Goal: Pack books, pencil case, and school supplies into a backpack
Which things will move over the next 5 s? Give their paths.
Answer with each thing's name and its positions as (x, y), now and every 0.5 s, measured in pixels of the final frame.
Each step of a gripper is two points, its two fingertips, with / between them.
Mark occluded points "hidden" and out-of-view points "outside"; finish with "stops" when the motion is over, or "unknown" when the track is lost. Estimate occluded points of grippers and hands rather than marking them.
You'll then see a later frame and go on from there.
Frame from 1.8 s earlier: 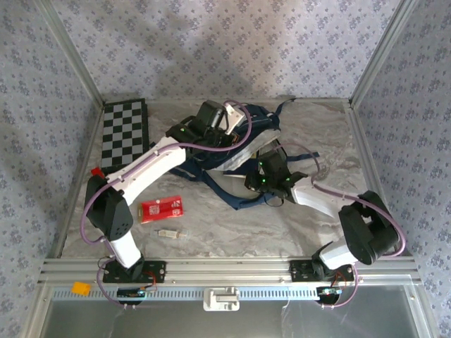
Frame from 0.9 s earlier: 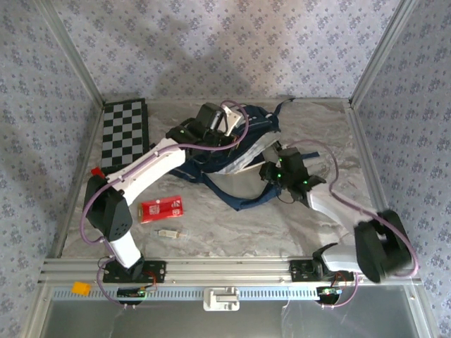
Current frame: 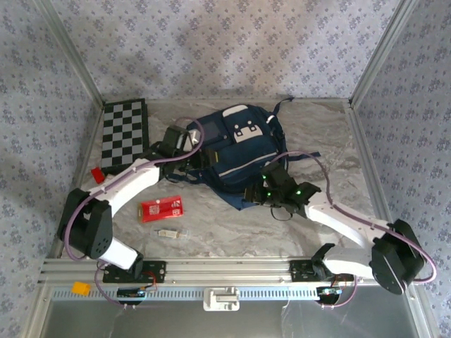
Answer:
navy blue backpack: (237, 152) (237, 152) (237, 152) (243, 151) (251, 151) (254, 151) (254, 152) (254, 152) (254, 152) (254, 153) (249, 152)
left gripper: (216, 152)/(217, 162) (200, 157)/(190, 171) (200, 149)/(190, 163) (206, 161)/(200, 169) (220, 168)/(215, 176) (225, 170)/(221, 177) (227, 170)/(221, 177) (228, 170)/(222, 177) (227, 169)/(221, 177) (226, 170)/(221, 177) (217, 165)/(212, 173)
right gripper: (247, 189)/(245, 200) (238, 189)/(238, 201) (238, 191)/(237, 201) (249, 179)/(248, 188) (252, 180)/(251, 190) (226, 183)/(223, 189) (218, 179)/(214, 185) (217, 178)/(214, 184) (219, 175)/(216, 181) (233, 179)/(230, 186) (257, 186)/(253, 193)

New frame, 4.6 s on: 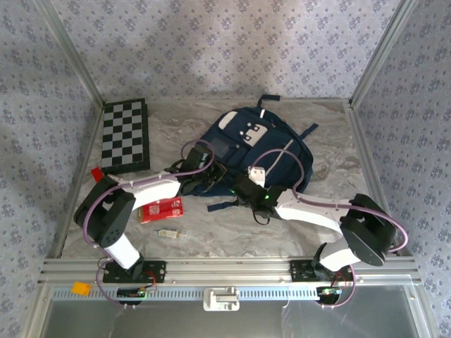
navy blue backpack: (254, 153) (247, 152) (247, 152) (247, 151) (242, 150) (237, 148) (236, 147) stops
left gripper: (226, 170)/(221, 177) (215, 164)/(210, 172) (215, 163)/(210, 171) (216, 163)/(211, 170) (210, 154)/(204, 161) (206, 158)/(198, 168) (217, 175)/(210, 187) (223, 183)/(218, 194) (221, 184)/(217, 194) (215, 181)/(211, 190) (205, 170)/(200, 177)
right gripper: (236, 180)/(233, 187) (262, 188)/(259, 194) (254, 184)/(251, 190) (249, 180)/(246, 186) (247, 178)/(243, 184) (235, 178)/(232, 185) (225, 182)/(222, 188) (222, 182)/(219, 189) (219, 181)/(215, 188) (220, 184)/(217, 190) (229, 186)/(226, 193)

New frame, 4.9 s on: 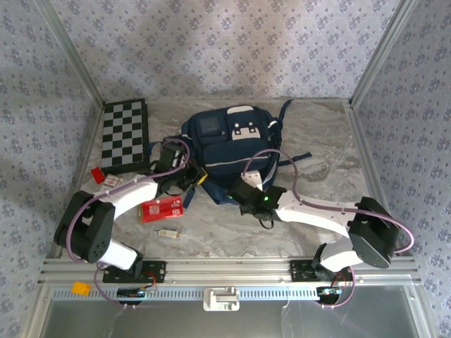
left gripper: (206, 174)/(202, 182) (199, 153)/(195, 161) (205, 170)/(197, 182) (221, 178)/(211, 192) (218, 183)/(214, 192) (201, 180)/(197, 188) (191, 175)/(186, 184) (189, 170)/(184, 178) (187, 165)/(181, 172) (192, 168)/(186, 175) (202, 176)/(195, 183)
right gripper: (231, 187)/(228, 194) (223, 183)/(219, 189) (220, 184)/(216, 190) (218, 185)/(214, 192) (218, 185)/(215, 192) (227, 184)/(224, 190) (236, 184)/(233, 191) (244, 185)/(242, 194) (252, 187)/(251, 197) (252, 180)/(251, 191) (245, 168)/(245, 179)

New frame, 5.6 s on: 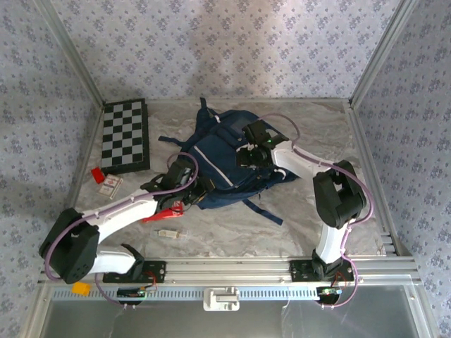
navy blue backpack: (236, 157) (234, 159) (234, 160) (238, 161) (238, 161) (244, 164) stops
left gripper: (214, 186)/(206, 194) (204, 189)/(198, 196) (194, 174)/(189, 182) (190, 163)/(186, 173) (220, 185)/(218, 193) (206, 177)/(204, 184) (220, 175)/(219, 184) (228, 178)/(226, 186) (236, 180)/(233, 188) (241, 182)/(237, 189) (233, 180)/(230, 187)

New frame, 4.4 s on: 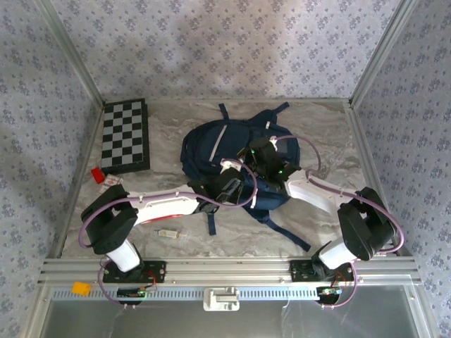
navy blue backpack: (243, 161) (243, 161) (243, 161) (243, 159) (245, 158) (248, 151) (248, 151) (248, 151) (247, 151) (245, 151) (239, 151)
left gripper: (242, 182)/(239, 189) (235, 180)/(232, 187) (227, 178)/(224, 185) (225, 177)/(222, 184) (237, 182)/(234, 189) (259, 190)/(255, 196) (256, 185)/(252, 192) (247, 181)/(245, 187) (241, 179)/(238, 186) (234, 176)/(232, 184) (216, 171)/(215, 179)
right gripper: (241, 151)/(240, 161) (241, 150)/(239, 161) (240, 150)/(239, 161) (240, 173)/(238, 183) (263, 175)/(261, 185) (280, 157)/(278, 166) (271, 170)/(269, 180) (261, 165)/(260, 175) (257, 162)/(256, 172) (252, 160)/(252, 170) (237, 162)/(237, 173)

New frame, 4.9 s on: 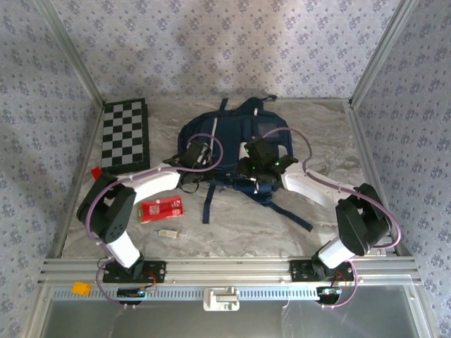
left gripper: (214, 170)/(214, 178) (221, 172)/(221, 180) (223, 172)/(223, 180) (230, 170)/(230, 178) (239, 172)/(237, 179) (241, 172)/(239, 179) (235, 172)/(233, 179) (233, 171)/(231, 179) (230, 170)/(228, 178) (222, 167)/(221, 175) (221, 169)/(219, 176)
right gripper: (239, 163)/(238, 173) (231, 161)/(233, 170) (226, 162)/(230, 171) (229, 160)/(233, 169) (237, 154)/(240, 163) (241, 153)/(244, 162) (240, 152)/(243, 161) (240, 151)/(243, 161) (240, 150)/(242, 160) (236, 149)/(236, 160) (239, 173)/(239, 183)

